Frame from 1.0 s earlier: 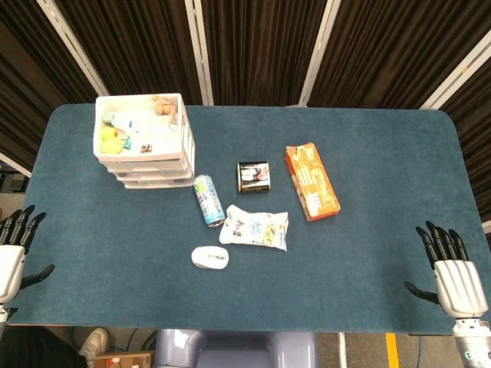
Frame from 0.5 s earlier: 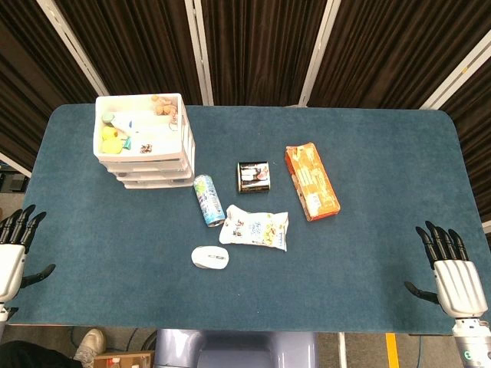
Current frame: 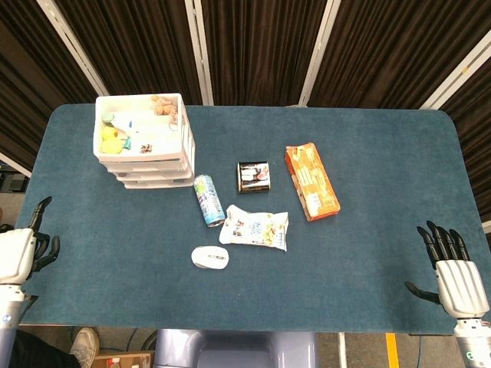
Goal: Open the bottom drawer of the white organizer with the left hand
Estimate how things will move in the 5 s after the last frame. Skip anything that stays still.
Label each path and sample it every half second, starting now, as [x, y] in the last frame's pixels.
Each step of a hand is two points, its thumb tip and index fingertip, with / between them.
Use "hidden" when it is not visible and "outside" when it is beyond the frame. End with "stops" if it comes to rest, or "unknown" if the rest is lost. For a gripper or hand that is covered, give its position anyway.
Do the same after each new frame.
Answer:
translucent bottom drawer: [157, 163] [157, 163] [157, 163] [157, 163] [157, 163] [160, 166] [159, 174] [159, 174] [159, 174] [159, 174] [161, 181]
left robot hand: [57, 237]/[51, 198] [104, 218]/[98, 186] [143, 208]/[137, 182] [158, 202]/[152, 178] [166, 199]/[160, 176] [176, 198]/[172, 177] [175, 212]/[180, 197] [163, 221]/[170, 202] [149, 207]/[155, 184] [143, 205]/[148, 186] [150, 214]/[156, 198]

